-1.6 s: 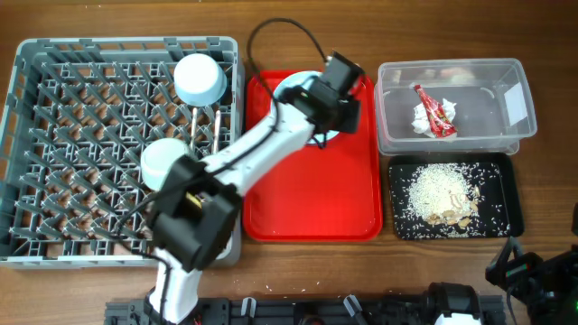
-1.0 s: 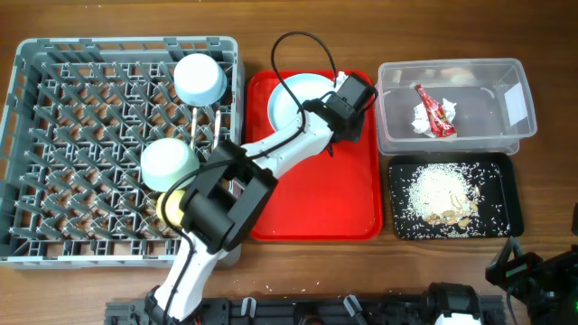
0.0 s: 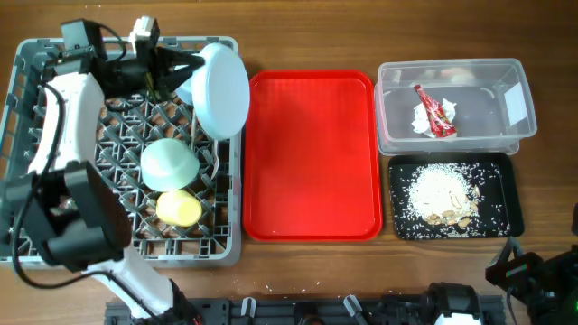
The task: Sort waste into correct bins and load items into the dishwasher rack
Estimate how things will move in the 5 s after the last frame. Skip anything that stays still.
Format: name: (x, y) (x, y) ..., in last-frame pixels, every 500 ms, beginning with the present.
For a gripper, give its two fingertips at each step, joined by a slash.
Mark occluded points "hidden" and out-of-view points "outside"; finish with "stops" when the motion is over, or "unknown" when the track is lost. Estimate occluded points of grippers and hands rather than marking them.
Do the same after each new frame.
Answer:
light blue plate: (221, 91) (214, 76) (208, 62) (207, 59) (206, 56) (207, 55) (211, 62) (219, 70) (224, 70) stops
robot's left gripper: (204, 62)/(204, 62) (183, 48)/(183, 48) (193, 33)/(193, 33) (205, 29)/(205, 29) (193, 27)/(193, 27) (190, 27)/(190, 27) (196, 38)/(195, 33) (175, 59)/(174, 29) (158, 73)/(160, 38) (151, 73)/(168, 42) (150, 73)/(168, 42)

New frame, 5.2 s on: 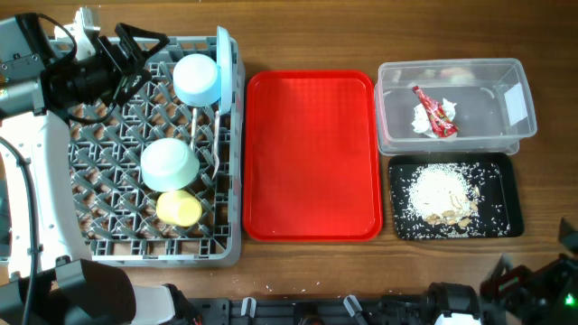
robot's left gripper: (150, 73)/(168, 42) (150, 73)/(167, 42) (150, 73)/(168, 42) (150, 73)/(168, 42) (150, 73)/(167, 42) (149, 73)/(167, 42) (110, 178)/(171, 195) (128, 169)/(179, 181) (147, 160)/(187, 161) (143, 176)/(186, 168) (145, 174)/(191, 170)
robot's right gripper: (563, 224)/(506, 259) outside (432, 157)/(502, 142) (416, 164)/(465, 163) stops

